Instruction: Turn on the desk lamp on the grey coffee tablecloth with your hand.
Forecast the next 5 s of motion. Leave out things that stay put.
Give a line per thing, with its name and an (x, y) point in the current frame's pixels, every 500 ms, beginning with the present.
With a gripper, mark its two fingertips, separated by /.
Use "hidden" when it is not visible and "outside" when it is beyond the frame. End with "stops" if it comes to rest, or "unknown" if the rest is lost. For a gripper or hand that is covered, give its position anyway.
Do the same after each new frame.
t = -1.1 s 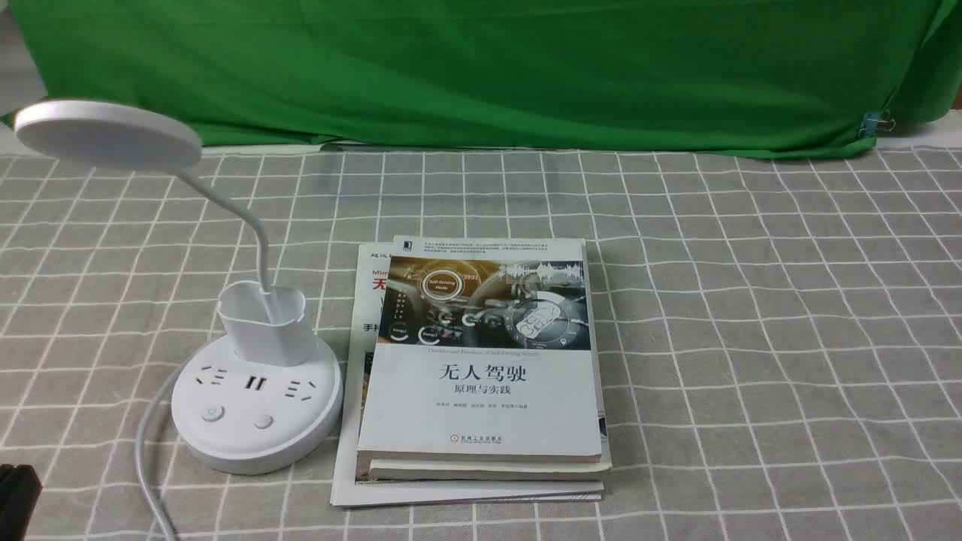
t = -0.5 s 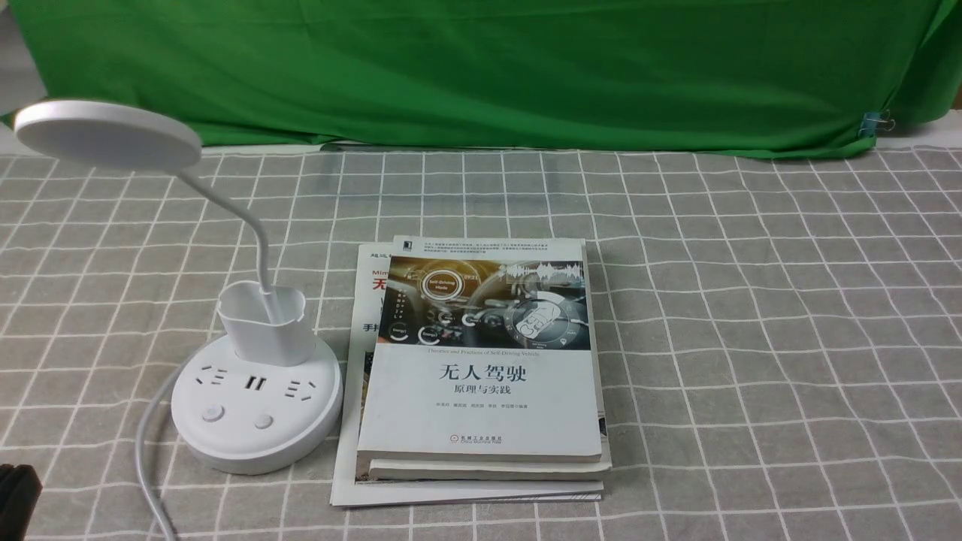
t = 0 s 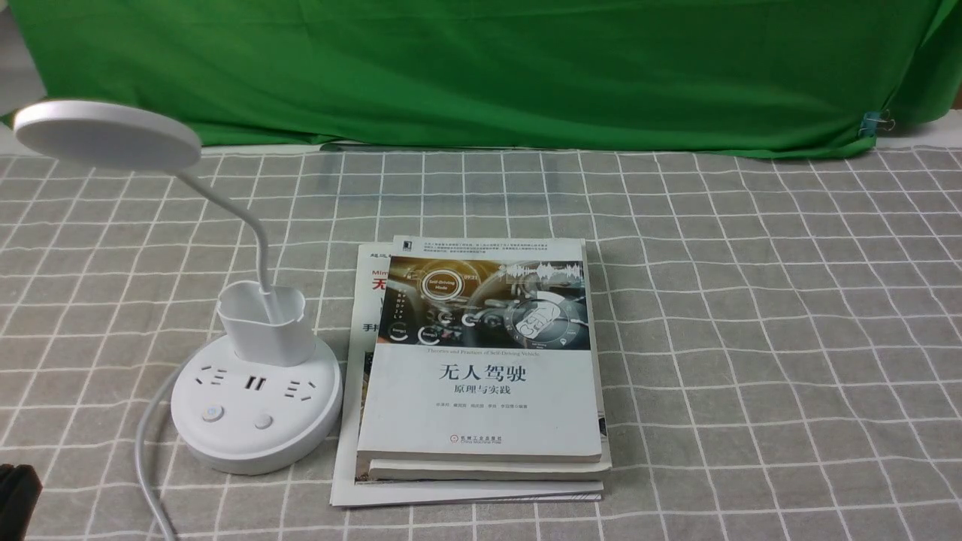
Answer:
robot's left gripper: (14, 481)/(18, 482) outside outside (13, 327)/(17, 327) (159, 413)/(161, 413) (235, 463)/(237, 463) (265, 397)/(267, 398) (274, 410)/(276, 410) (275, 406)/(277, 406) (275, 418)/(277, 418) (277, 417)/(279, 417)

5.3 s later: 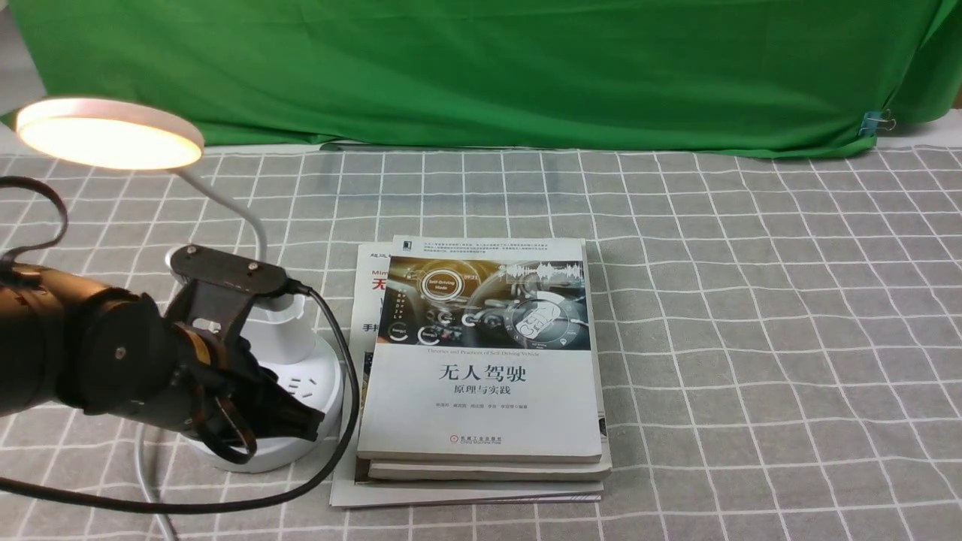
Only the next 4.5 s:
robot's left gripper: (272, 413)/(274, 414) (236, 453)/(238, 454) (158, 388)/(161, 389) (143, 370)/(146, 371) (142, 363)/(145, 364) (65, 361)/(68, 362) outside/(2, 473) outside/(2, 486) stops

